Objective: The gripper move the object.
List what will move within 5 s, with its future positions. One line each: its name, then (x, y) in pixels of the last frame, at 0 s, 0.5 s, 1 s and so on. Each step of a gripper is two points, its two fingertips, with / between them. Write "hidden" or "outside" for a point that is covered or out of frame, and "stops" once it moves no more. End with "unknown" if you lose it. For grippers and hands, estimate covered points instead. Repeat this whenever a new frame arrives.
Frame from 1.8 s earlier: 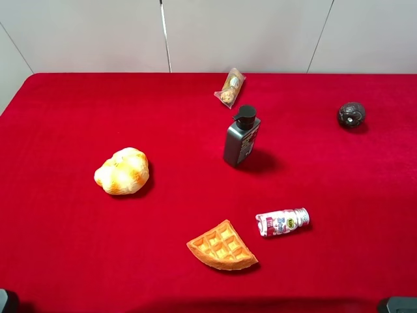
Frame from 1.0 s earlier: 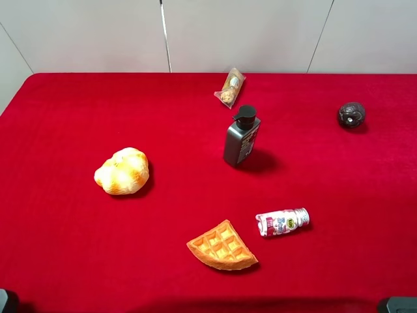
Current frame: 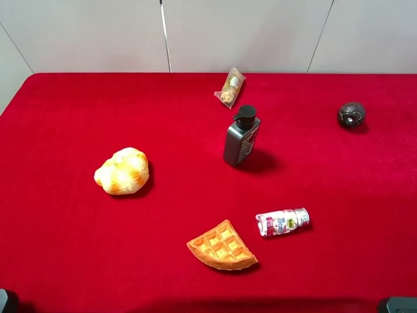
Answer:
black robot gripper: outside outside (410, 55)/(416, 66) (387, 57)/(416, 68) (368, 68)/(411, 78) (351, 85)/(398, 94) (341, 102)/(384, 110) (334, 112)/(375, 121) (331, 114)/(372, 122) (331, 111)/(371, 119) (333, 111)/(370, 118)

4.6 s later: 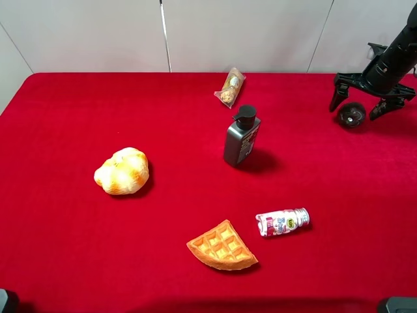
dark round fruit: (352, 115) (352, 115) (353, 115) (353, 115) (357, 109) (370, 90) (357, 72) (318, 65) (279, 58) (235, 58) (202, 58)
black robot gripper: (331, 111)/(371, 119) (334, 112)/(369, 118) (336, 113)/(367, 118) (339, 113)/(364, 117) (343, 107)/(369, 111) (353, 87)/(384, 92) (338, 70)/(372, 71) (297, 65)/(333, 61) (257, 59)/(294, 50) (214, 62)/(250, 48) (185, 63)/(215, 52)

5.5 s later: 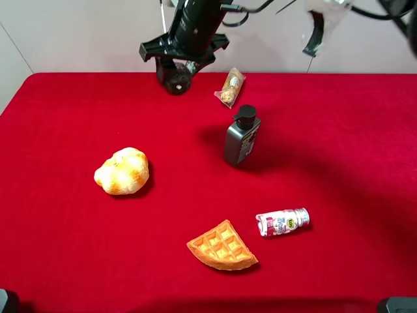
dark round fruit: (176, 79) (162, 93) (147, 111) (146, 121) (147, 126) stops
black robot gripper: (163, 83)/(188, 74) (150, 97)/(173, 89) (136, 113)/(158, 107) (134, 124)/(157, 117) (134, 129)/(159, 121) (125, 129)/(165, 118) (129, 119)/(171, 104) (133, 96)/(177, 79) (152, 76)/(201, 57) (224, 120)/(272, 89) (276, 155)/(328, 135)

